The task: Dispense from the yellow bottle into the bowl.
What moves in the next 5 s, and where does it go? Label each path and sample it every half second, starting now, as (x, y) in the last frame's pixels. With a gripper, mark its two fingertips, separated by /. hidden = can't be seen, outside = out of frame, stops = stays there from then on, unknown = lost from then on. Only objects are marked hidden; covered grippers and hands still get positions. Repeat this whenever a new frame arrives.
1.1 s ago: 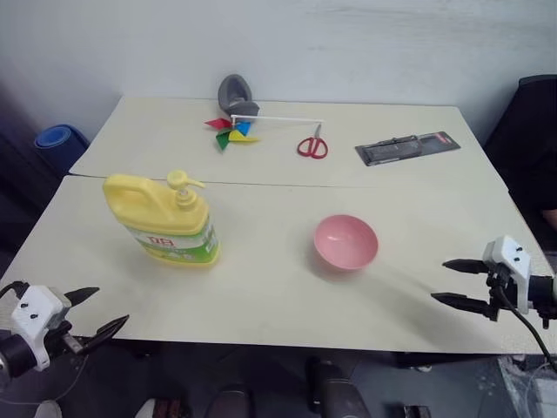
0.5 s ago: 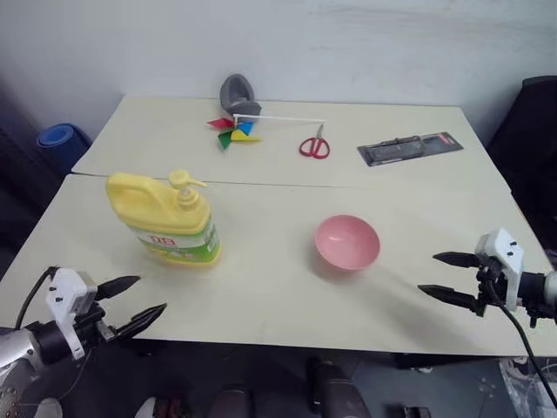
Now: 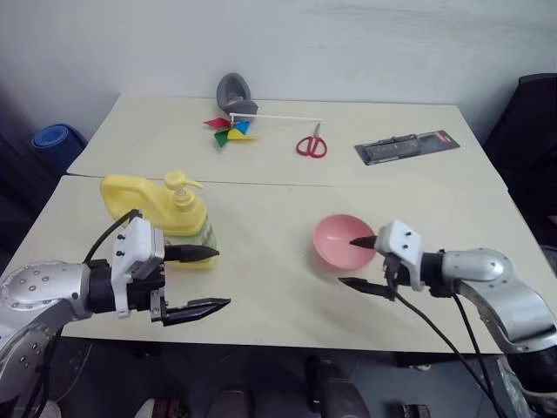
pink bowl: (346, 243) (346, 243) (342, 234) (308, 206) (245, 189) (223, 192) (222, 198) (217, 192) (215, 188) (214, 183) (215, 183)
left gripper: (219, 253)/(231, 300) (217, 242)/(229, 288) (212, 224)/(225, 270) (178, 136)/(196, 182) (128, 115)/(141, 136) (162, 159)/(164, 164) (163, 172)/(166, 177) (167, 169)/(170, 173) (169, 168)/(171, 173) (171, 167)/(173, 172) (173, 169)/(176, 174)
right gripper: (349, 242)/(338, 279) (331, 257)/(326, 273) (331, 253)/(326, 260) (306, 226)/(301, 235) (255, 213)/(254, 224) (238, 215)/(238, 228) (238, 220)/(238, 233) (236, 216)/(237, 229) (234, 212)/(235, 225) stops

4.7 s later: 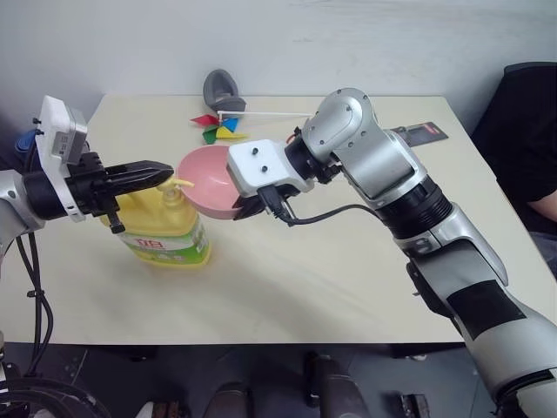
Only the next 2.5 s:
pink bowl: (213, 182) (216, 184) (217, 189) (245, 199) (279, 215) (307, 228)
left gripper: (171, 167)/(174, 172) (174, 171)/(177, 175) (175, 173)/(178, 178) (152, 132)/(163, 154) (125, 177)/(132, 221) (104, 215)/(110, 274)
right gripper: (231, 206)/(232, 219) (233, 208)/(235, 221) (233, 212)/(235, 226) (260, 224)/(259, 236) (284, 239)/(285, 254) (305, 241)/(306, 268)

